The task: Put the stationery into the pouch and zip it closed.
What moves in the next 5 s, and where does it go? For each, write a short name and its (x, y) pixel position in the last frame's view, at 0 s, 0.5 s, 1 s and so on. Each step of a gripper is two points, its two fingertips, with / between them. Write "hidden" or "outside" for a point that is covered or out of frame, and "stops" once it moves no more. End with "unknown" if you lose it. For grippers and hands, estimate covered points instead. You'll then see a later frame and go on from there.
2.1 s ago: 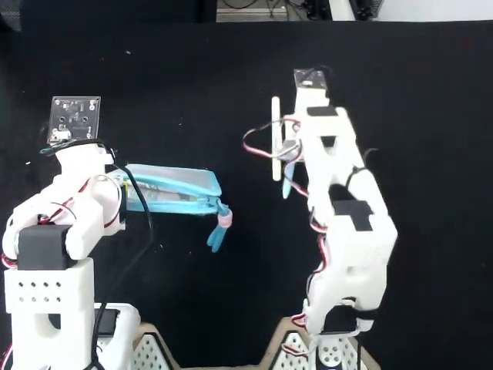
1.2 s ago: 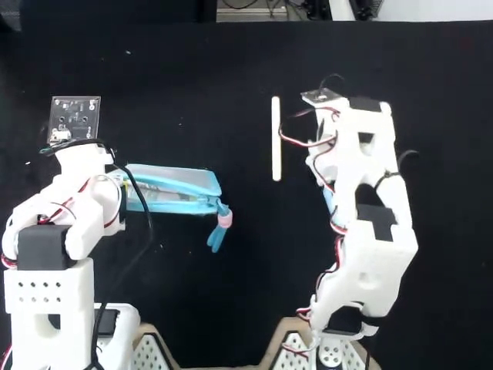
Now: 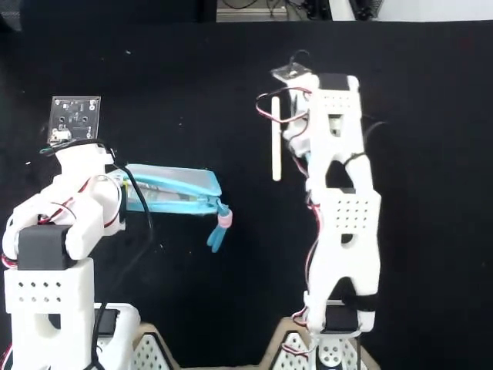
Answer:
light blue pen: (310, 156) (311, 160) (316, 163) (344, 173) (308, 157) (249, 170) (199, 171) (181, 180) (180, 196) (173, 194) (160, 193)
right gripper: (303, 150)/(313, 146) (304, 152)/(314, 149) (308, 152)/(318, 149) (327, 148)/(339, 143) (291, 143)/(305, 133) (233, 166)/(250, 150) (185, 169)/(200, 152) (169, 179)/(182, 161) (168, 202)/(184, 177) (169, 201)/(186, 174) (154, 193)/(170, 167)

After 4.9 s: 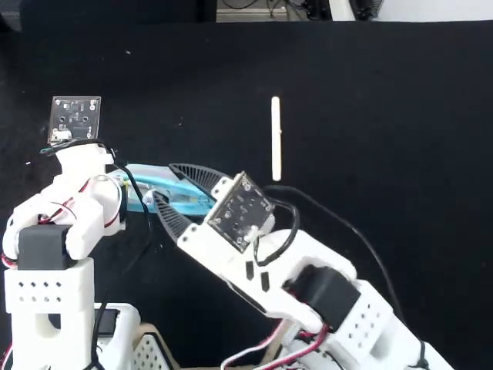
light blue pen: (160, 193) (160, 193) (153, 196) (169, 191) (173, 186) (171, 185) (167, 188) (164, 192) (162, 195) (162, 197) hidden
blue mesh zipper pouch: (166, 190) (166, 190) (160, 190) (168, 179) (171, 174) (176, 181) (176, 183) stops
left gripper: (117, 182)/(116, 177) (117, 182)/(116, 177) (115, 181)/(112, 176) (118, 175)/(115, 169) (120, 172)/(118, 167) (130, 179)/(128, 173) stops
right gripper: (153, 191)/(169, 165) (155, 198)/(170, 174) (146, 192)/(162, 168) (173, 180)/(184, 161) (187, 173)/(196, 157) (182, 188)/(192, 170) (161, 200)/(181, 171) (150, 204)/(169, 174) (142, 209)/(158, 178) (140, 214)/(149, 189) (150, 208)/(154, 194)

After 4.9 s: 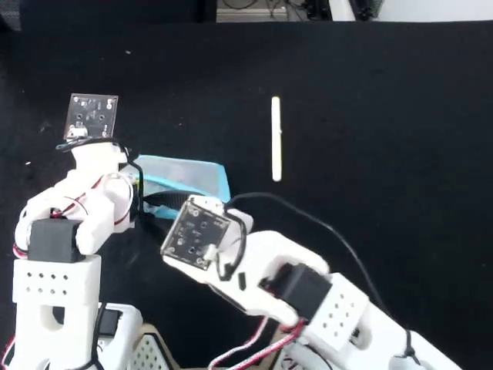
light blue pen: hidden (194, 180) (193, 179) (193, 183) (193, 187) (193, 187) (187, 182) (187, 168) (192, 157) (199, 147) (197, 146)
blue mesh zipper pouch: (176, 188) (179, 181) (178, 180) (180, 181) (181, 182) (182, 182) (179, 176) (175, 165) (179, 157) (185, 150) (184, 151)
left gripper: (128, 179)/(126, 173) (129, 179)/(127, 173) (130, 179)/(129, 173) (132, 178)/(130, 173) (133, 178)/(131, 173) (133, 178)/(132, 173) (133, 177)/(131, 171) (127, 167)/(125, 161) (131, 157)/(130, 152) (137, 148)/(136, 143) (136, 149)/(135, 143)
right gripper: (139, 215)/(143, 199) (192, 180)/(199, 173) (189, 174)/(196, 167) (197, 182)/(214, 164) (206, 190)/(232, 160) (210, 193)/(235, 163) (206, 182)/(226, 163) (206, 165)/(217, 150) (208, 154)/(217, 141) (210, 146)/(218, 133) (205, 142)/(214, 129)

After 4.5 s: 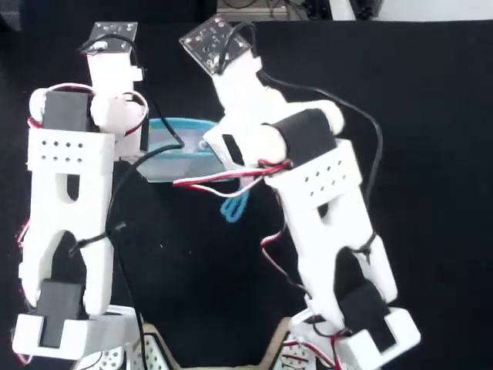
blue mesh zipper pouch: (185, 150) (184, 151) (184, 151) (185, 151) (188, 151) (191, 150) (194, 155) (194, 156) stops
left gripper: (137, 148)/(136, 143) (136, 149)/(135, 143) (135, 149)/(134, 144) (137, 149)/(136, 144) (140, 149)/(140, 143) (144, 148)/(143, 143) (144, 152)/(143, 146) (143, 152)/(142, 146) (143, 154)/(143, 149) (143, 156)/(142, 151) (142, 159)/(141, 153)
right gripper: (210, 146)/(218, 133) (205, 142)/(214, 129) (200, 137)/(210, 126) (197, 137)/(207, 128) (195, 138)/(204, 132) (193, 140)/(201, 136) (210, 154)/(230, 142) (182, 156)/(200, 140) (193, 140)/(205, 134) (195, 145)/(204, 139) (196, 149)/(203, 145)

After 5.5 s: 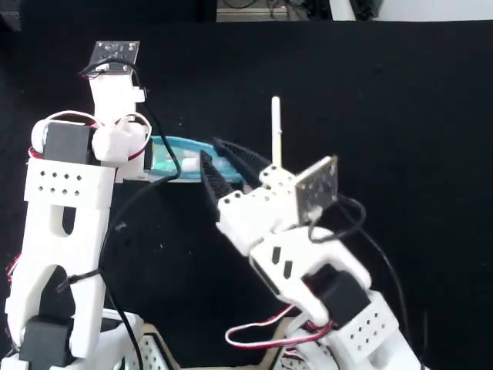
light blue pen: (216, 163) (212, 163) (209, 165) (203, 166) (200, 171) (200, 175) (202, 178) stops
cream white pen: (276, 139) (276, 139) hidden hidden hidden hidden hidden (276, 139) (276, 139) (285, 144) (304, 152)
blue mesh zipper pouch: (192, 160) (192, 160) (191, 160) (190, 161) (190, 163) (191, 166) (193, 168) stops
right gripper: (202, 150)/(214, 139) (217, 138)/(225, 132) (218, 149)/(225, 143) (216, 159)/(224, 153) (212, 161)/(221, 154) (214, 157)/(233, 147) (231, 147)/(262, 136) (291, 122)/(319, 120) (272, 123)/(295, 121) (276, 125)/(292, 123) (296, 131)/(307, 130)

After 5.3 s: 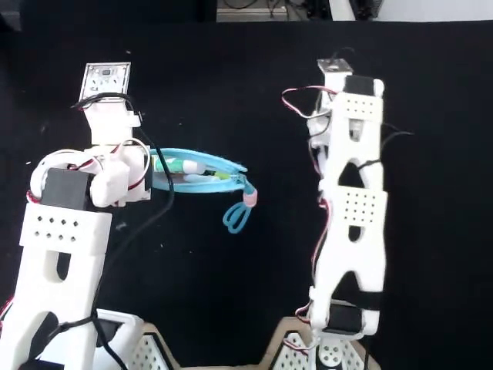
cream white pen: (324, 158) (327, 189) (316, 194) (314, 187) (317, 200) (298, 195) (280, 189) (262, 183) (236, 169) (211, 156) (195, 150)
right gripper: (316, 139)/(327, 137) (314, 166)/(325, 163) (301, 168)/(312, 164) (301, 160)/(312, 156) (301, 169)/(313, 165) (286, 163)/(298, 157) (270, 156)/(284, 149) (254, 150)/(270, 140) (232, 143)/(247, 132) (210, 136)/(224, 123) (188, 126)/(201, 115)

